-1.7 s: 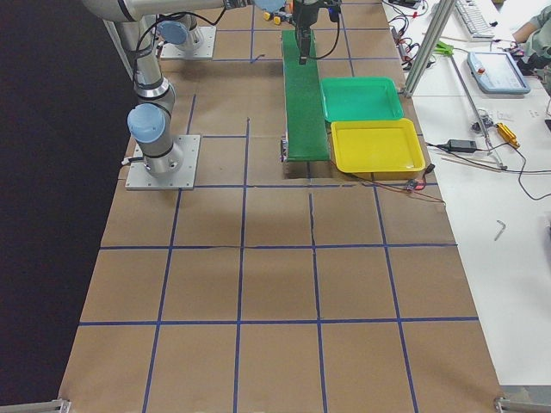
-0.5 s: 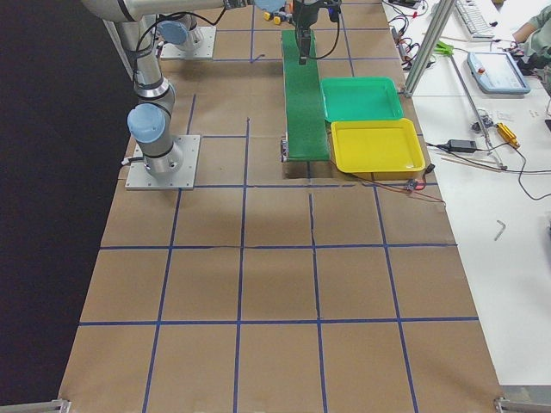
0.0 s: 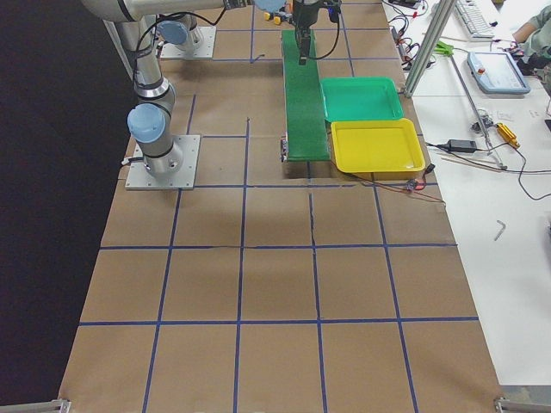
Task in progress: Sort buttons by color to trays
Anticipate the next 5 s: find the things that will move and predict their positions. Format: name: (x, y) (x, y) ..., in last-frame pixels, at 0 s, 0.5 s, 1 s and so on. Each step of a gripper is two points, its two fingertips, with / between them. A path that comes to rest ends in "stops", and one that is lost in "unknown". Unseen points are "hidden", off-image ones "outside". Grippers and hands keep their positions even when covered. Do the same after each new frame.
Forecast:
robot's left gripper: outside outside outside outside outside outside outside/(306, 1) (307, 9)/(301, 15) (305, 15)/(301, 20) (308, 11)/(305, 15) (312, 12)/(305, 15)
robot's right gripper: (300, 47)/(302, 64) (301, 47)/(302, 64) (301, 47)/(302, 63) (301, 47)/(302, 63) (301, 47)/(302, 64) (301, 46)/(302, 63) (300, 47)/(302, 64) (300, 46)/(302, 63) (297, 47)/(304, 64) (289, 52)/(304, 67) (279, 55)/(302, 64)

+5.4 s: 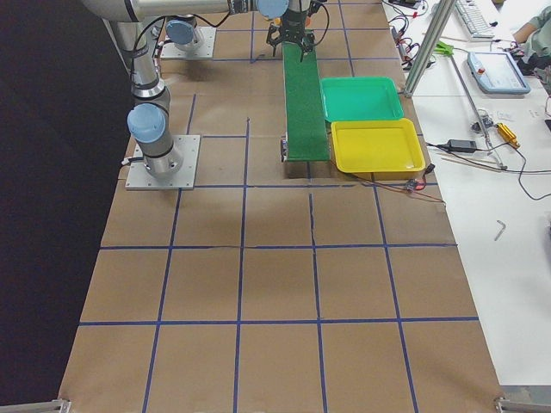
orange cylinder: (304, 21) hidden hidden hidden (302, 61) (303, 65) (303, 71) (304, 77) (304, 84) (305, 91) (306, 100)
robot's left gripper: (305, 23)/(297, 23) (304, 36)/(294, 36) (308, 36)/(292, 36) (307, 13)/(292, 16) (302, 6)/(290, 10) (300, 15)/(289, 20) (295, 21)/(288, 24) (296, 17)/(291, 19) (303, 14)/(297, 16) (304, 30)/(297, 31) (302, 41)/(295, 41)
robot's right gripper: (275, 56)/(300, 61) (282, 66)/(306, 67) (286, 67)/(311, 66) (283, 68)/(307, 69) (282, 72)/(305, 72) (292, 74)/(315, 72) (295, 74)/(317, 70) (293, 69)/(315, 66) (282, 64)/(305, 63) stops

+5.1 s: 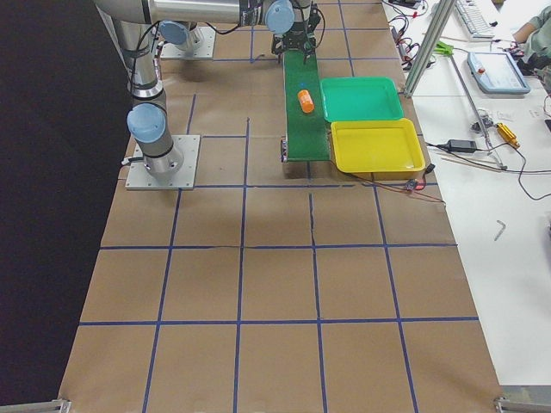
orange cylinder: (306, 102) (306, 110) (307, 118) (309, 128) (310, 137) (312, 147) (316, 174) (320, 194) stops
green push button: hidden hidden (301, 57) (302, 63) (302, 70) (303, 77) (304, 85) (306, 91) (312, 93) (319, 95) (330, 97)
robot's left gripper: (302, 41)/(294, 42) (308, 35)/(292, 37) (303, 11)/(289, 15) (290, 14)/(275, 14) (289, 23)/(274, 21) (285, 26)/(270, 23) (282, 26)/(267, 22) (279, 26)/(272, 24) (282, 24)/(275, 23) (293, 22)/(286, 21) (299, 33)/(292, 33)
robot's right gripper: (279, 63)/(303, 63) (279, 63)/(302, 63) (279, 63)/(302, 63) (287, 64)/(310, 64) (293, 66)/(314, 65) (291, 72)/(311, 71) (292, 77)/(312, 76) (293, 91)/(312, 90) (300, 101)/(312, 101) (308, 103)/(317, 102) (323, 97)/(332, 96)

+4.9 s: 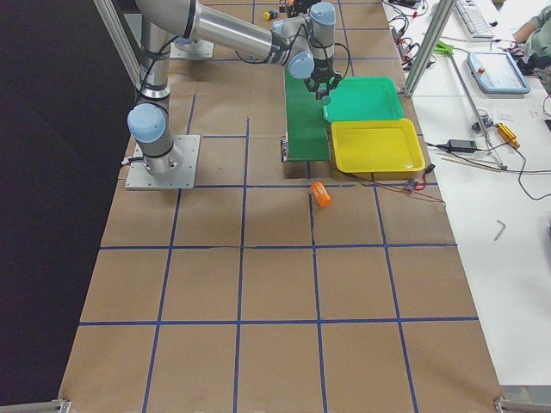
green push button: (324, 96) (354, 99) (364, 105) (359, 103) (353, 101) stops
yellow push button: hidden (300, 34) (300, 43) (301, 50) (301, 58) (302, 65) (302, 72) (303, 79) (304, 86) (305, 95) (308, 101)
yellow push button: (270, 15) (270, 15) (270, 15) hidden hidden hidden hidden hidden hidden (282, 9) (291, 13)
robot's left gripper: (298, 30)/(291, 30) (302, 40)/(293, 40) (303, 29)/(287, 29) (289, 14)/(273, 10) (278, 14)/(263, 8) (275, 13)/(260, 6) (276, 18)/(263, 11) (274, 19)/(267, 16) (277, 14)/(270, 11) (284, 9)/(276, 8) (297, 16)/(289, 17)
robot's right gripper: (317, 99)/(326, 98) (346, 100)/(356, 98) (358, 105)/(367, 104) (344, 92)/(356, 93) (323, 79)/(344, 80) (295, 71)/(318, 72) (296, 66)/(318, 65) (294, 70)/(315, 69) (291, 80)/(312, 79) (292, 93)/(312, 93) (298, 101)/(313, 102)

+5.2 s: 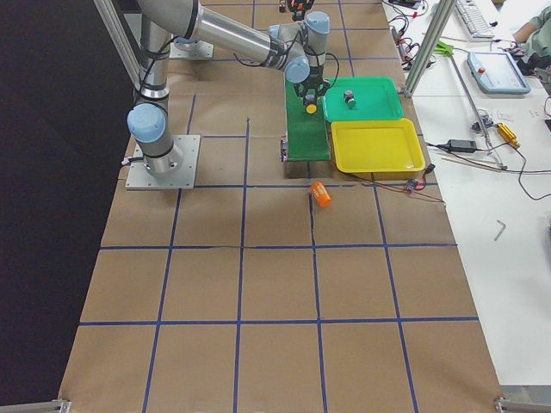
yellow push button: (310, 104) (329, 110) (346, 124) (356, 135) (349, 142) stops
yellow push button: (296, 15) hidden hidden (296, 47) hidden (297, 67) (297, 71) (298, 78) (300, 87) (302, 96) (305, 104)
robot's left gripper: (300, 21)/(292, 22) (299, 33)/(292, 34) (304, 26)/(289, 27) (300, 10)/(283, 8) outside outside outside/(287, 1) outside/(290, 7) (293, 4)/(291, 11) stops
robot's right gripper: (304, 104)/(314, 104) (321, 109)/(332, 108) (349, 124)/(360, 122) (349, 136)/(361, 135) (336, 117)/(359, 116) (308, 83)/(331, 82) (299, 71)/(321, 71) (294, 68)/(315, 68) (289, 82)/(309, 81) (296, 90)/(313, 90) (301, 100)/(310, 100)

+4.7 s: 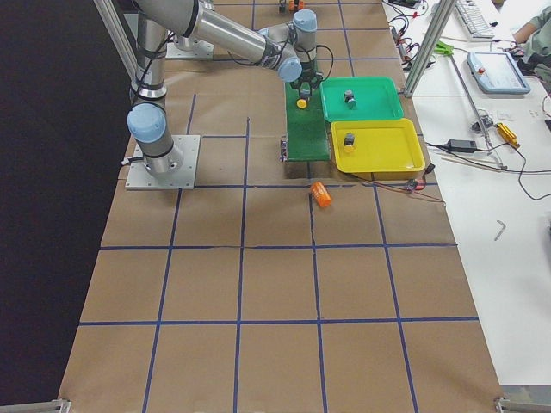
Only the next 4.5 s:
yellow push button: (303, 100) (306, 107) (331, 108) (352, 114) (362, 132) (369, 145) stops
orange cylinder: (296, 4) (301, 1) (306, 11) (308, 23) (302, 37) (298, 48) (299, 55) (300, 62) (300, 70) (301, 77)
robot's left gripper: (295, 7)/(294, 13) (300, 4)/(297, 8) (308, 13)/(301, 16) (308, 31)/(299, 31) (302, 41)/(293, 41) (306, 39)/(291, 39) (307, 19)/(290, 21) (299, 4)/(283, 3) outside (292, 4)/(277, 1)
robot's right gripper: (299, 95)/(311, 95) (303, 102)/(313, 102) (319, 94)/(329, 92) (351, 111)/(361, 108) (366, 134)/(376, 131) (356, 125)/(379, 121) (324, 93)/(349, 94) (293, 67)/(316, 70) (283, 68)/(306, 68) (285, 70)/(308, 68)

